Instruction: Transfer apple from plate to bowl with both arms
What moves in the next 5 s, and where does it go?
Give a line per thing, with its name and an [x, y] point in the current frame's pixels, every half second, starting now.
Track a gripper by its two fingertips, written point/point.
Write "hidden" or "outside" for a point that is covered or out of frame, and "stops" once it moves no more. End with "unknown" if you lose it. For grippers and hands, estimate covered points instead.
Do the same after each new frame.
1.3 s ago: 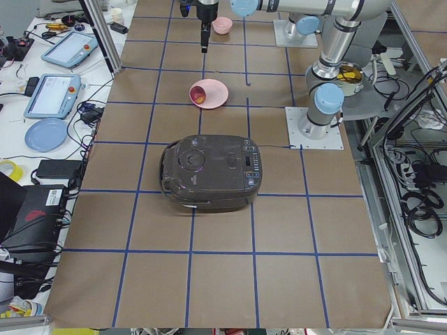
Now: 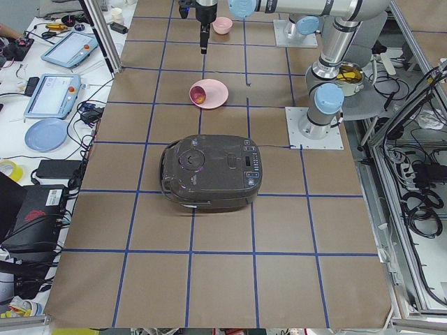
left gripper: [203, 54]/[204, 50] [201, 56]/[202, 53] [199, 59]/[199, 55] [196, 61]/[197, 57] [194, 72]/[195, 67] [193, 81]/[193, 77] [195, 88]/[195, 83] [198, 95]/[197, 89] [200, 100]/[199, 94] stops

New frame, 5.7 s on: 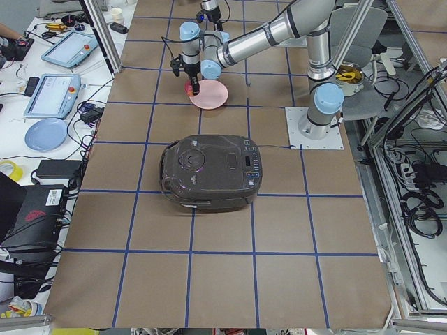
red apple: [191, 88] [190, 85] [188, 82] [188, 80] [187, 78] [194, 65] [203, 48] [211, 47] [219, 48] stops
left gripper: [196, 94]/[195, 87] [195, 91]/[193, 84] [193, 88]/[192, 82] [193, 86]/[191, 80] [192, 85]/[191, 78] [199, 71]/[198, 65] [207, 54]/[206, 48] [216, 53]/[214, 46] [224, 53]/[222, 47] stops

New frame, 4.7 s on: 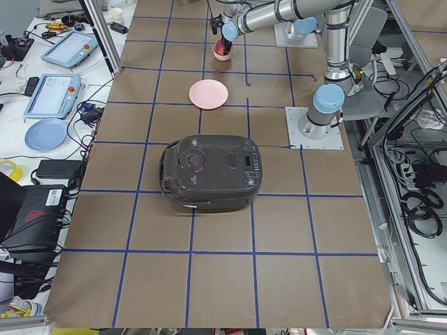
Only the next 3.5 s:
left gripper: [227, 52]/[225, 47] [227, 52]/[225, 46] [227, 51]/[225, 45] [225, 49]/[224, 43] [222, 49]/[222, 44] [217, 52]/[217, 47] [212, 55]/[213, 50] [209, 57]/[210, 52]

